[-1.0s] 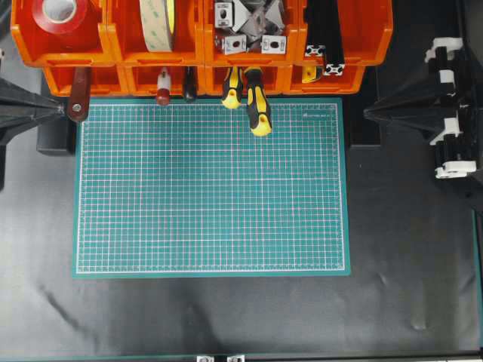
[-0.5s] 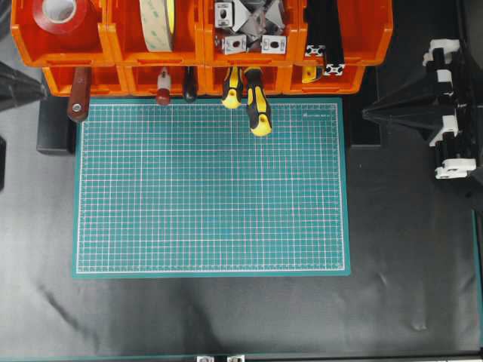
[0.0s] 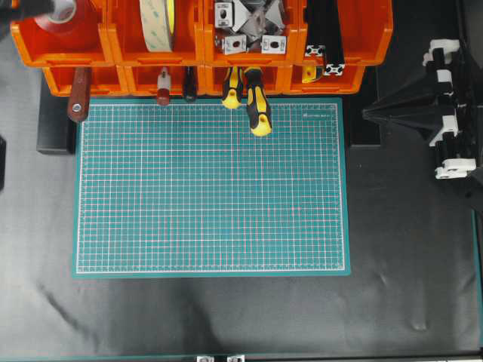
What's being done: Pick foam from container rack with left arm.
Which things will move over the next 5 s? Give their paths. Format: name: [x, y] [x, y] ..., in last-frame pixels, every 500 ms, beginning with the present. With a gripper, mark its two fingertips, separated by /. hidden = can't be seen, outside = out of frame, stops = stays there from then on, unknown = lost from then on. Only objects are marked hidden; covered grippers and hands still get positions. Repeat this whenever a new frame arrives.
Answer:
black foam tape roll: [158, 18] [158, 18] [158, 18] [158, 18] [158, 20] [158, 32] [175, 98] [195, 177] [200, 181] [209, 205] [228, 228]
robot's left gripper: [59, 1]/[59, 2] [83, 4]/[94, 1] [117, 2]/outside [158, 6]/outside outside [173, 1]/[179, 10] [189, 209]/[181, 236] [188, 231]/[181, 251] [190, 213]/[185, 233] [195, 184]/[183, 236] [193, 180]/[180, 237]

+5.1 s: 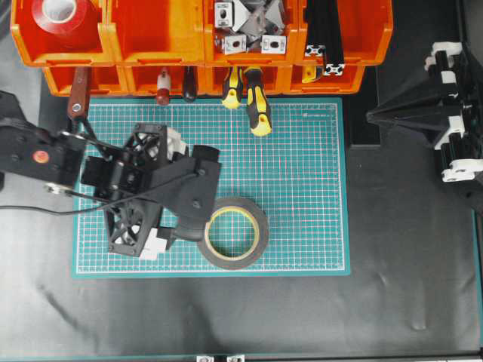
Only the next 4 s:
robot's left gripper: [192, 179]/[179, 237] [154, 195]/[136, 255] [91, 168]/[67, 233] [59, 157]/[33, 222] [41, 150]/[13, 217] [44, 136]/[18, 203] [49, 136]/[24, 203] [47, 132]/[22, 198] [35, 120]/[10, 188]
robot's right gripper: [379, 103]/[377, 94] [381, 103]/[379, 94] [383, 102]/[382, 93] [388, 100]/[387, 90] [389, 100]/[387, 91] [390, 105]/[388, 95] [390, 107]/[388, 97] [394, 105]/[392, 96] [393, 110]/[391, 101]

